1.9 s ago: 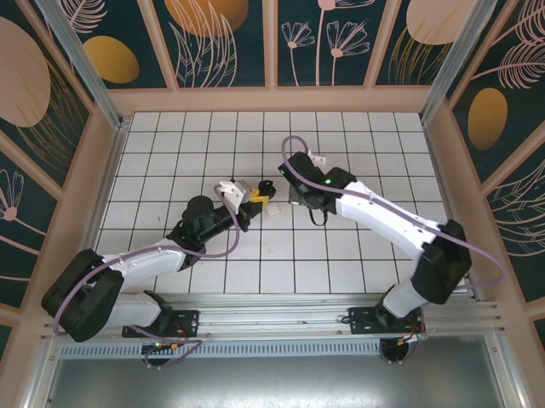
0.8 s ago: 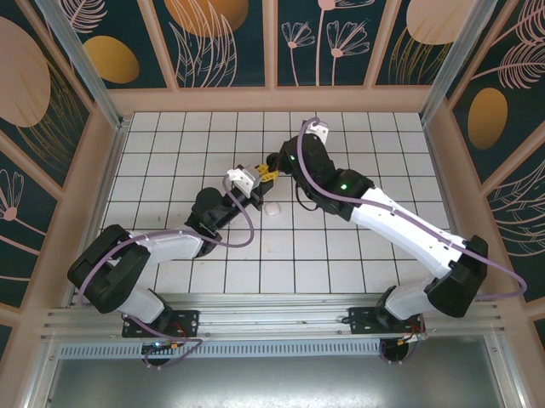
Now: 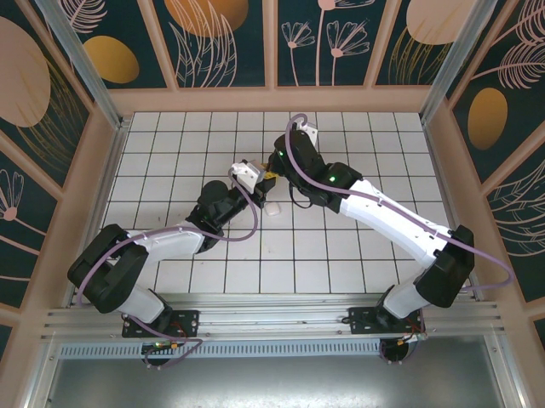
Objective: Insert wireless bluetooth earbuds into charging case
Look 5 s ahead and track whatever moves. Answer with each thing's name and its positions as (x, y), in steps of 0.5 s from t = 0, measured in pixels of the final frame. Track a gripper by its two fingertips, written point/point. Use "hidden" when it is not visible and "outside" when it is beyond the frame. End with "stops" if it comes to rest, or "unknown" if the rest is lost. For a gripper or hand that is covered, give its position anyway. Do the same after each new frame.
black charging case: (274, 163) hidden hidden hidden hidden hidden hidden hidden hidden (283, 166) (295, 181)
robot's left gripper: (275, 168)/(275, 168) (275, 169)/(276, 169) (277, 168)/(278, 169) (278, 171)/(279, 171) (279, 172)/(280, 173) (279, 175)/(280, 175) (279, 173)/(279, 174) (278, 171)/(279, 172) (278, 170)/(279, 170) (280, 169)/(281, 170) (290, 184)/(291, 185)
robot's right gripper: (279, 150)/(279, 150) (278, 152)/(278, 152) (277, 152)/(277, 152) (279, 156)/(279, 156) (278, 158)/(278, 158) (278, 162)/(279, 162) (276, 160)/(280, 160) (272, 161)/(279, 162) (275, 159)/(285, 160) (282, 159)/(291, 160) (296, 151)/(306, 152)

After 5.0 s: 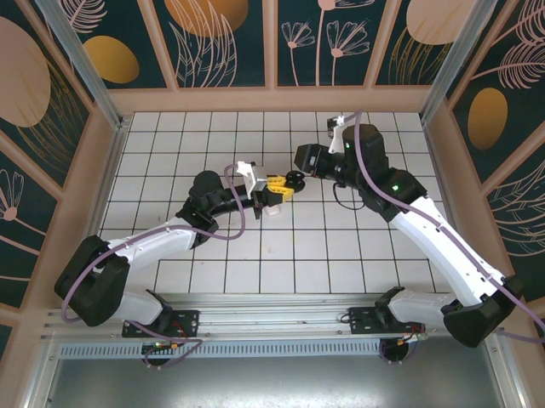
black charging case: (295, 181) (294, 188) (276, 173) (244, 186) (223, 197) (211, 204) (209, 204) hidden hidden hidden hidden
robot's left gripper: (291, 185)/(291, 186) (289, 189)/(290, 190) (273, 174)/(274, 175) (238, 184)/(239, 184) (217, 200)/(218, 200) (196, 202)/(210, 199) (194, 196)/(209, 194) (215, 193)/(227, 193) (253, 179)/(265, 187) (268, 168)/(276, 175) (274, 170)/(275, 171)
robot's right gripper: (295, 151)/(305, 152) (282, 166)/(289, 167) (280, 174)/(288, 173) (288, 179)/(300, 181) (262, 205)/(278, 203) (264, 205)/(282, 201) (262, 211)/(277, 207) (268, 202)/(280, 201) (267, 164)/(279, 166) stops

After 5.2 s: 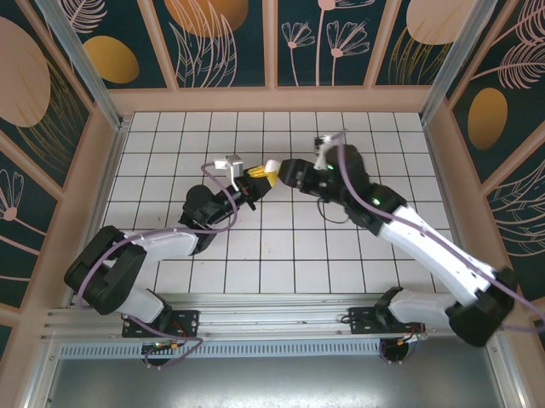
white charging case: (272, 167) (274, 168) (272, 169) (271, 170) (272, 171) (272, 171) (271, 172) (269, 177) (266, 182) (260, 186) (263, 192)
robot's left gripper: (273, 169)/(274, 170) (276, 168)/(276, 169) (274, 169)/(274, 171) (254, 155)/(260, 166) (264, 167)/(267, 177) (274, 171)/(275, 177) (274, 175)/(274, 175) (270, 183)/(270, 184) (266, 185)/(266, 186) (260, 190)/(261, 191) (262, 196)/(263, 197)
robot's right gripper: (279, 166)/(293, 169) (289, 160)/(297, 156) (276, 167)/(278, 165) (282, 161)/(283, 160) (277, 167)/(278, 165) (276, 168)/(277, 166) (274, 167)/(279, 161) (271, 161)/(278, 157) (284, 154)/(294, 152) (298, 159)/(308, 158) (302, 176)/(311, 175)

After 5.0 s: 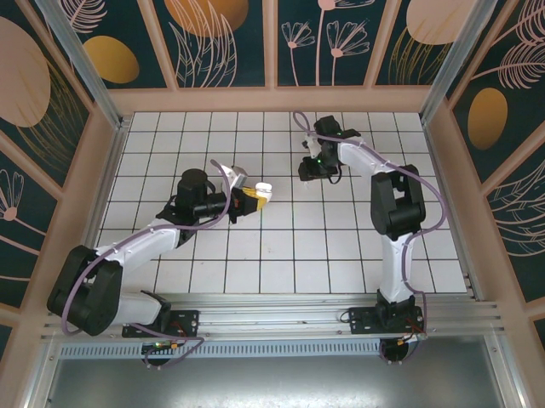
white charging case: (263, 192) (264, 192) (265, 192) (265, 192) (262, 190) (258, 187) (252, 190) (249, 190) stops
white earbud: (306, 183) (306, 183) (306, 183) (306, 184) (299, 176) (283, 166) (264, 175) (257, 186) (253, 188) stops
robot's left gripper: (262, 196)/(263, 197) (263, 196)/(264, 197) (264, 196)/(264, 197) (264, 196)/(264, 197) (263, 192)/(264, 193) (258, 190)/(259, 191) (253, 195)/(254, 196) (250, 194)/(251, 195) stops
robot's right gripper: (302, 177)/(311, 175) (302, 180)/(310, 178) (302, 179)/(307, 177) (304, 180)/(305, 179) (306, 173)/(306, 173) (283, 155)/(283, 155) (266, 167)/(266, 167) (257, 175)/(257, 175) (253, 181)/(253, 181) (254, 177)/(254, 177) (253, 175)/(253, 175)

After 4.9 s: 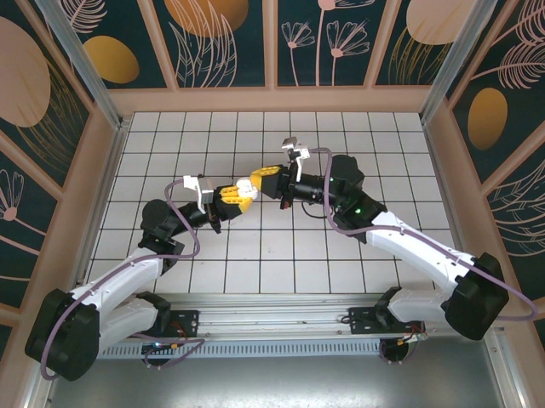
white charging case: (247, 189) (245, 190) (245, 189) (240, 187) (226, 192) (218, 198) (218, 200) (217, 200) (217, 200) (222, 202) (243, 193)
white earbud: (251, 189) (249, 190) (248, 191) (243, 188) (230, 193) (221, 199) (221, 201) (221, 201) (220, 201) (226, 203) (246, 195)
robot's left gripper: (248, 192)/(249, 194) (247, 193)/(248, 194) (247, 193)/(248, 195) (243, 190)/(244, 191) (224, 196)/(225, 198) (218, 203)/(220, 204) (219, 204)/(220, 205) (218, 204)/(219, 206) (217, 204)/(218, 206) (219, 206)/(221, 207) (241, 199)/(242, 200)
robot's right gripper: (253, 176)/(253, 176) (252, 178)/(252, 178) (253, 184)/(254, 181) (252, 185)/(257, 177) (253, 131)/(263, 131) (228, 169)/(238, 169) (223, 173)/(231, 173) (227, 177)/(235, 176) (228, 177)/(231, 176) (259, 197)/(260, 196) (287, 169)/(288, 169)

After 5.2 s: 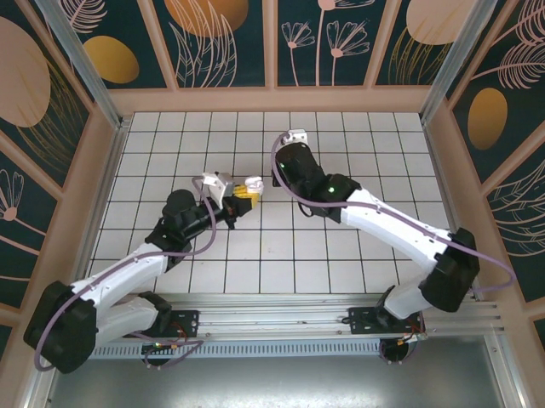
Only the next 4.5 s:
white charging case: (254, 186) (258, 174) (259, 169) (258, 167) (258, 167) (259, 168) (260, 169) (262, 170) (262, 171) hidden
robot's left gripper: (254, 191)/(255, 192) (260, 176)/(261, 177) (260, 173)/(262, 174) stops
robot's right gripper: (281, 157)/(282, 157) (267, 152)/(268, 151) (262, 151)/(263, 151) (256, 156)/(257, 155) (257, 154)/(258, 153) (259, 148)/(260, 147) (257, 153)/(258, 152) (259, 156)/(260, 155) (260, 159)/(261, 158) (252, 160)/(258, 156)

